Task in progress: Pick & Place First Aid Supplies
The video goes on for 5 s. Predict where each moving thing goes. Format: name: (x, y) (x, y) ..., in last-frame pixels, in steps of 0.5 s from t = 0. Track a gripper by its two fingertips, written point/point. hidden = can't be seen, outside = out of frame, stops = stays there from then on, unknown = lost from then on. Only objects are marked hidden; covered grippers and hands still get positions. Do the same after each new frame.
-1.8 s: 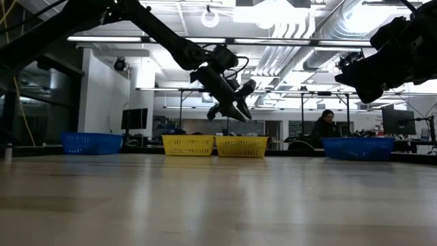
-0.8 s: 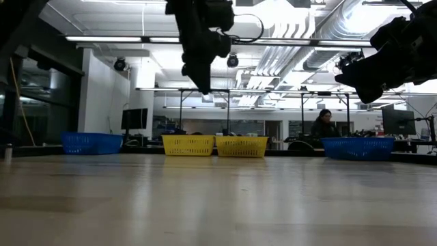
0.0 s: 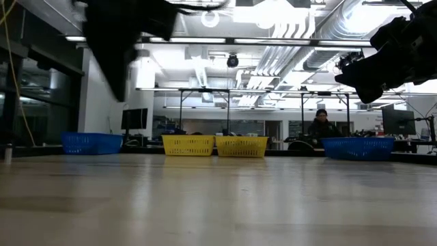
small grey packet: hidden hidden hidden hidden hidden hidden hidden (70, 103) (122, 102) (98, 111) (120, 117)
robot's left gripper: (123, 100)/(121, 98) (21, 121)/(17, 119) outside outside outside outside outside (80, 102)/(80, 102) (126, 100)/(126, 100) (103, 107)/(103, 107) (113, 113)/(113, 113)

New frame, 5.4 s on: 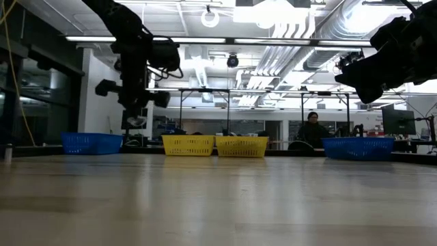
small grey packet: (137, 121) (135, 118) (117, 121) (105, 124) hidden hidden hidden hidden hidden hidden hidden
robot's left gripper: (135, 115)/(135, 115) (133, 111)/(133, 111) (112, 115)/(112, 115) (94, 125)/(94, 125) (93, 126)/(99, 126) (96, 122)/(108, 125) (114, 109)/(124, 114) (121, 112)/(124, 112) (68, 102)/(59, 94) outside outside

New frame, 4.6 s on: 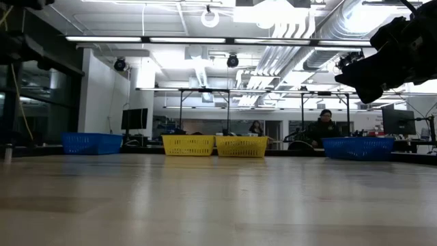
flat white-green packet: hidden hidden hidden hidden hidden hidden (98, 124) (206, 130) (247, 108) (254, 103) (251, 112)
robot's left gripper: outside outside outside outside outside outside (83, 121)/(83, 121) (194, 130)/(194, 130) (239, 110)/(239, 110) (250, 92)/(250, 92) (239, 114)/(239, 114)

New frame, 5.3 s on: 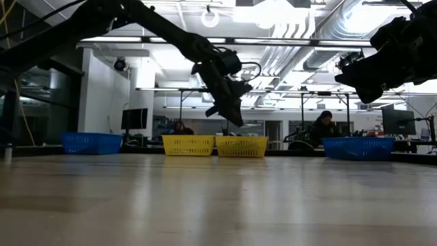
flat white-green packet: (247, 125) (240, 131) (236, 135) hidden hidden hidden hidden hidden hidden hidden hidden
robot's left gripper: (238, 125)/(238, 125) (231, 130)/(231, 130) (227, 136)/(227, 136) (220, 139)/(220, 139) (219, 136)/(225, 134) (227, 112)/(234, 110) (252, 85)/(257, 83) (257, 132)/(262, 131) (234, 91)/(238, 81) (172, 80)/(171, 69) (139, 87)/(134, 76)

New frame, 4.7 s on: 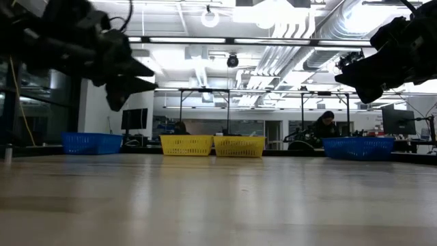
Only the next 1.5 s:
robot's left gripper: (156, 84)/(154, 73) (137, 82)/(132, 72) (131, 37)/(124, 24) (91, 72)/(78, 59)

